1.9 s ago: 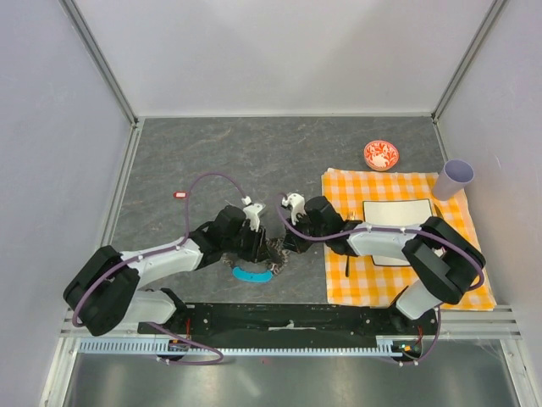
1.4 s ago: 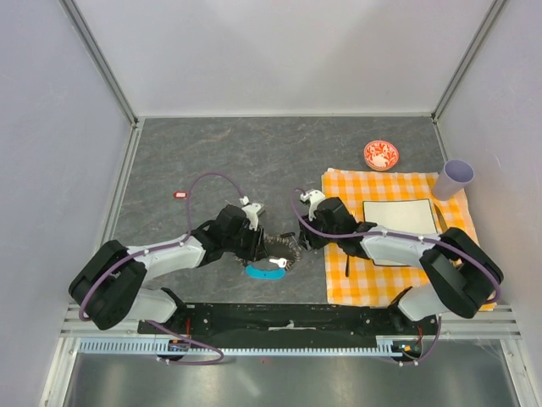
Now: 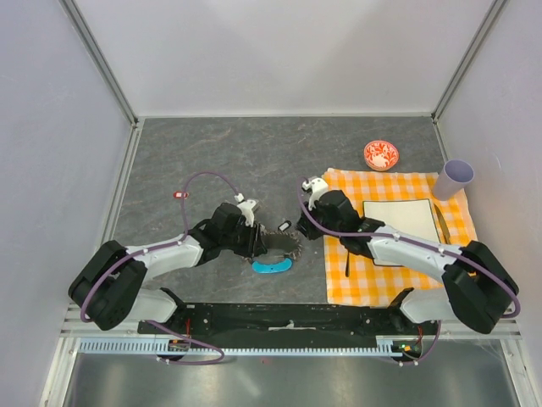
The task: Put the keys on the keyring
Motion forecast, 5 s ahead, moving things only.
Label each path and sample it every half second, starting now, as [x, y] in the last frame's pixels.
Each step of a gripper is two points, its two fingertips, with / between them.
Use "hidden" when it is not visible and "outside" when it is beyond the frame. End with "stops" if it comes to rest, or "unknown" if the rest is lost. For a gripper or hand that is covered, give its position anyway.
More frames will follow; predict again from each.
metal keyring with blue grip: [271, 251] [277, 253] [278, 251] [279, 249] [280, 248] [282, 247] [283, 248] stops
silver key: [290, 255] [290, 254] [292, 253] [295, 251] [296, 249] [296, 249] [297, 253] [298, 256] [300, 256] stops
key with black tag: [284, 226] [285, 226] [269, 231] [253, 237] [246, 240] stops
robot's left gripper: [260, 249]/[266, 251] [259, 251]/[265, 252] [261, 246]/[266, 248] [294, 225]/[296, 230] [304, 227]/[305, 231] [303, 232]/[303, 236] [306, 234]/[306, 238] stops
robot's right gripper: [297, 225]/[298, 225] [308, 232]/[308, 232] [308, 227]/[308, 226] [307, 227]/[307, 227] [307, 226]/[308, 226] [308, 226]/[308, 225] [307, 226]/[308, 225] [308, 224]/[309, 224] [310, 223]/[311, 223] [318, 228]/[319, 228] [324, 230]/[324, 229]

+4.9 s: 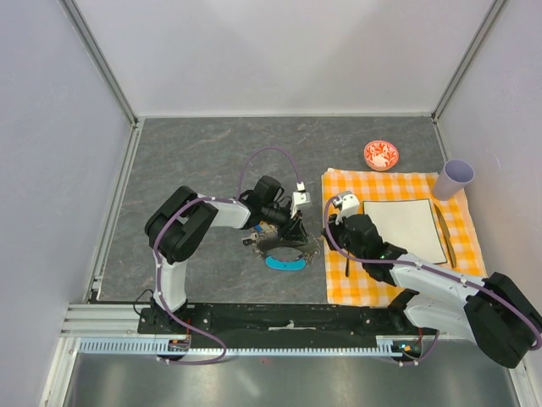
metal keyring with blue grip: [285, 248] [286, 252] [285, 259] [274, 277] [274, 277] [274, 277] [276, 275] [282, 255] [287, 244] [291, 249] [291, 255]
silver key: [304, 255] [302, 258] [299, 264] [290, 278] [290, 278] [291, 278] [291, 277] [297, 252] [294, 248] [293, 253] [291, 259]
key with black tag: [248, 241] [250, 240] [249, 244] [242, 262] [242, 262] [242, 262] [242, 262] [250, 261] [262, 251] [273, 249] [275, 254]
key with yellow tag: [267, 227] [269, 227] [267, 232] [253, 255] [254, 255] [254, 255] [254, 255] hidden hidden hidden hidden
key with blue tag: [258, 227] [260, 228] [259, 235] [250, 259] [250, 259] [250, 259] [250, 259] [255, 252] [269, 241] hidden [276, 248]
robot's left gripper: [307, 237]/[307, 240] [310, 234]/[311, 237] [303, 236]/[305, 240] [281, 250]/[283, 253] [292, 243]/[294, 246] [291, 252]/[293, 254] [293, 250]/[293, 250] [286, 230]/[286, 230] [282, 223]/[282, 223] [291, 229]/[291, 229] [288, 234]/[288, 234]
robot's right gripper: [324, 229]/[324, 229] [323, 232]/[323, 232] [321, 236]/[322, 235] [303, 245]/[304, 244] [302, 244]/[302, 244] [302, 244]/[302, 244] [304, 240]/[304, 240] [304, 223]/[304, 222] [299, 235]/[299, 235] [303, 230]/[310, 222] [293, 238]/[296, 230]

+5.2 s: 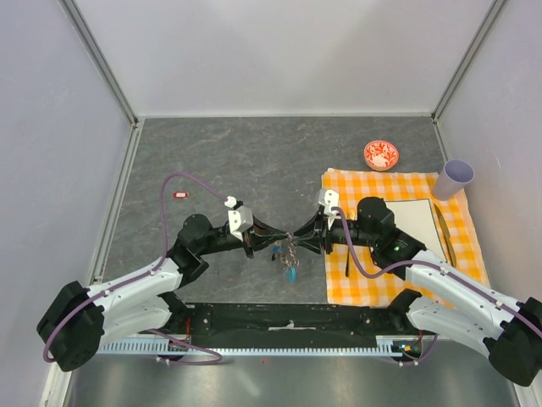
metal keyring with blue grip: [290, 256] [288, 260] [280, 266] [284, 275] [282, 271] [276, 259] [270, 247] [269, 246] [271, 246] [275, 246] [275, 245]
silver key: [290, 260] [287, 263] [280, 271] [295, 286] [296, 285] [296, 279] [296, 273] [293, 272] [291, 269] hidden hidden
key with black tag: [274, 256] hidden [287, 254] [306, 266] [306, 266] hidden hidden hidden hidden hidden hidden
key with yellow tag: hidden hidden hidden [292, 246] [293, 245] hidden hidden hidden hidden [286, 229] hidden
key with blue tag: [276, 248] hidden [290, 250] [279, 241] [282, 239] [286, 230] [289, 221] stops
robot's left gripper: [287, 234]/[287, 234] [287, 237]/[287, 237] [282, 232]/[284, 242] [275, 220]/[281, 233] [276, 263]/[284, 273] [267, 233]/[278, 238] [261, 229]/[273, 233] [262, 230]/[273, 235] [261, 231]/[272, 235] [260, 238]/[271, 241] [287, 235]/[290, 244]
robot's right gripper: [292, 241]/[293, 234] [290, 239]/[290, 237] [289, 240]/[289, 240] [289, 233]/[289, 233] [308, 237]/[321, 227] [308, 240]/[321, 232] [293, 258]/[302, 250] [290, 266]/[295, 262] [294, 261]/[294, 261] [302, 253]/[302, 253] [301, 245]/[301, 245]

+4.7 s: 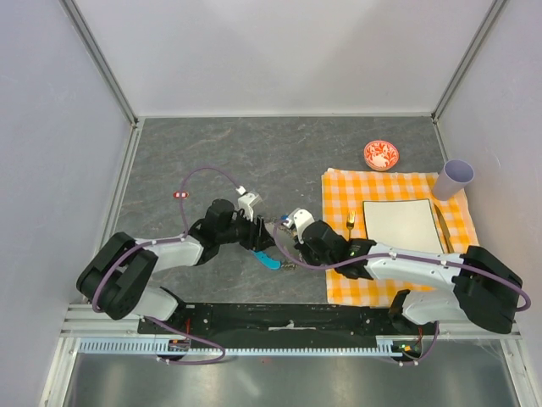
metal keyring with blue grip: [276, 247] [275, 244] [274, 242] [274, 241] [274, 240] [278, 237] stops
robot's left gripper: [268, 236]/[277, 242] [295, 230]/[296, 239] [295, 230]/[294, 241] [296, 236]/[294, 242] [296, 241]/[296, 241] [289, 228]/[289, 228] [284, 223]/[285, 227] [300, 225]/[298, 233] [299, 233]/[297, 238] [297, 238]/[297, 238] [290, 227]/[290, 227]
robot's right gripper: [303, 251]/[303, 251] [301, 244]/[301, 244] [299, 241]/[299, 241] [299, 242]/[299, 242] [299, 242]/[299, 242] [300, 231]/[300, 231] [304, 234]/[304, 234] [301, 236]/[301, 236] [300, 236]/[300, 236] [300, 238]/[300, 238] [297, 231]/[297, 231]

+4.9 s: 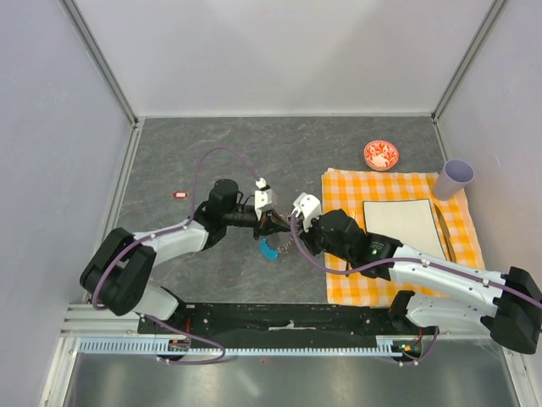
metal keyring with blue grip: [277, 236] [276, 239] [276, 241] [276, 242] [276, 242] [276, 242] [275, 242] [280, 242] [287, 241] [283, 238] [285, 234]
robot's left gripper: [290, 228]/[290, 228] [287, 218]/[287, 218] [293, 229]/[292, 236] [296, 232]/[294, 238] [294, 239]/[291, 244] [295, 241]/[295, 242] [294, 240]/[294, 240] [290, 224]/[290, 224] [283, 225]/[283, 225] [282, 220]/[282, 220] [286, 213]/[286, 213]
robot's right gripper: [297, 232]/[297, 232] [301, 236]/[301, 236] [299, 237]/[299, 237] [297, 240]/[297, 240] [297, 240]/[297, 240] [297, 240]/[297, 240] [297, 240]/[297, 239] [298, 236]/[311, 223] [300, 217]/[310, 207] [293, 219]/[297, 213] [290, 218]/[293, 216]

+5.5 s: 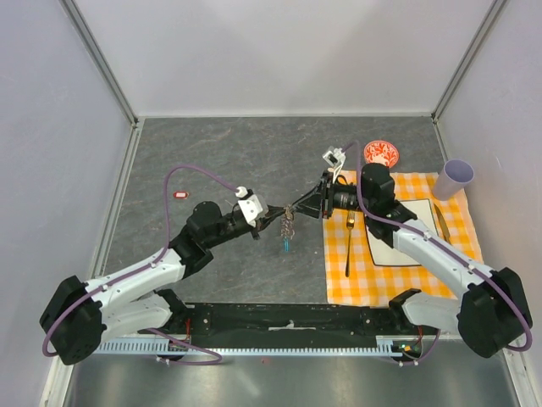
metal keyring with blue grip: [287, 228] [292, 227] [294, 224] [291, 224] [285, 225] [286, 228] [289, 231] [292, 234] [292, 238] [290, 241] [288, 244]
robot's right gripper: [291, 208]/[293, 205] [295, 196]/[297, 193] [294, 202]/[295, 199] [294, 203]/[295, 203] [295, 204]/[295, 204] [294, 207]/[294, 207] [291, 210]/[291, 210] [297, 215]/[300, 209] [299, 214]/[301, 205] [289, 220]/[290, 210] [285, 227]/[285, 220]

